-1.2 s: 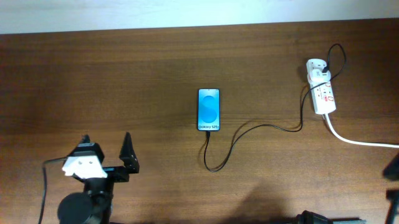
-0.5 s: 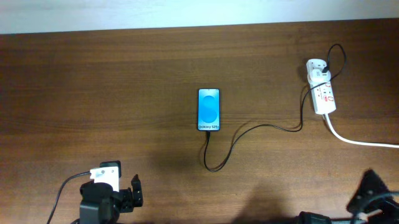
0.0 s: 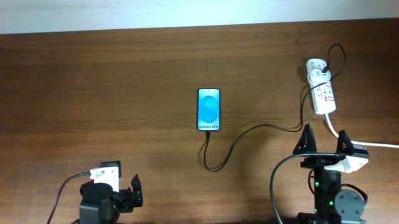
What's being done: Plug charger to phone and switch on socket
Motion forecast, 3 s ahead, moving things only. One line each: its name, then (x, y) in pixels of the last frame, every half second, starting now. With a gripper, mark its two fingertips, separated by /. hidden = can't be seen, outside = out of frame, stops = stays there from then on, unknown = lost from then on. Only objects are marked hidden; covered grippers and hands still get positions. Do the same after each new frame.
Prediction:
robot's left gripper: (103, 180)/(137, 177) (103, 180)/(137, 177) (103, 180)/(137, 177) (90, 142)/(127, 139) (101, 142)/(135, 142) stops
robot's right gripper: (309, 125)/(341, 131) (306, 130)/(336, 139) (305, 130)/(337, 139) (305, 130)/(336, 139) (305, 130)/(336, 139) (302, 131)/(333, 138) (282, 134)/(315, 133)

